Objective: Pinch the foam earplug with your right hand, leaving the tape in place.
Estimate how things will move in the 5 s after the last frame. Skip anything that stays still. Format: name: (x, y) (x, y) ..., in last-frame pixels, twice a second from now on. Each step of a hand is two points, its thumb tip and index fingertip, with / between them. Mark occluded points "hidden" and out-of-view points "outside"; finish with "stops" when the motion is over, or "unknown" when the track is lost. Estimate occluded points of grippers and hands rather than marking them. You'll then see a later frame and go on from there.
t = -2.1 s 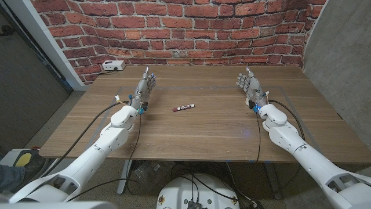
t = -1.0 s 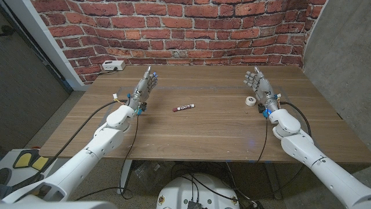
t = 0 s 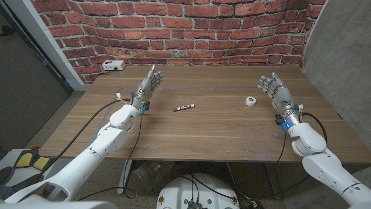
left robot hand: (154, 66)/(160, 72) (156, 64)/(163, 71) (159, 64)/(167, 71) (163, 64)/(169, 70) (165, 62)/(171, 69) (167, 61)/(173, 68) stops
right robot hand: (273, 73)/(261, 77) (278, 79)/(267, 82) (285, 87)/(273, 89) (291, 94)/(279, 95) (296, 100)/(285, 101) (295, 108)/(289, 107) (290, 114)/(289, 111) (286, 118)/(288, 113) (281, 120)/(286, 114) (276, 124)/(283, 115) (274, 128)/(279, 117)

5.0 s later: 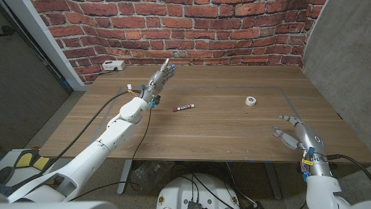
right robot hand: (274, 128)/(279, 117) (273, 128)/(278, 119) (272, 130)/(277, 121) (271, 132)/(277, 124) (272, 133)/(277, 127) (272, 135)/(277, 129) (273, 136)/(276, 131) (273, 136)/(276, 132) (274, 136)/(276, 133) (275, 135)/(276, 132) (275, 132)/(277, 129)

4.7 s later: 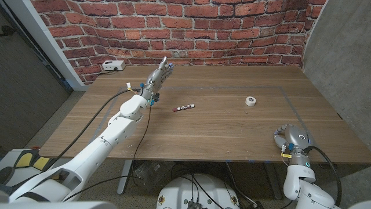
purple foam earplug: (277, 133) (277, 128) (280, 121) (281, 116) (280, 113) (281, 112) (280, 111) (279, 112) (277, 119) (277, 126) (277, 131)
right robot hand: (275, 135)/(277, 132) (276, 130)/(277, 127) (279, 122)/(280, 119) (280, 117)/(281, 114) (279, 115)/(280, 112) (280, 114)/(281, 110) (279, 113)/(280, 110) (278, 113)/(279, 111) (277, 121)/(277, 118) (276, 128)/(277, 125) (276, 133)/(278, 130)

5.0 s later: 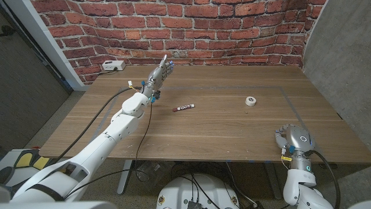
left robot hand: (166, 55)/(172, 62) (166, 55)/(172, 62) (166, 55)/(172, 62) (166, 56)/(172, 63) (166, 56)/(172, 63) (165, 57)/(170, 64) (163, 58)/(168, 65) (162, 59)/(168, 66) stops
right robot hand: (276, 134)/(278, 131) (276, 135)/(278, 132) (275, 135)/(278, 133) (275, 132)/(277, 130) (275, 125)/(275, 123) (274, 117)/(273, 114) (272, 106)/(271, 103) (269, 96)/(267, 93) (266, 86)/(264, 83) (263, 76)/(260, 74) (261, 67)/(254, 69)

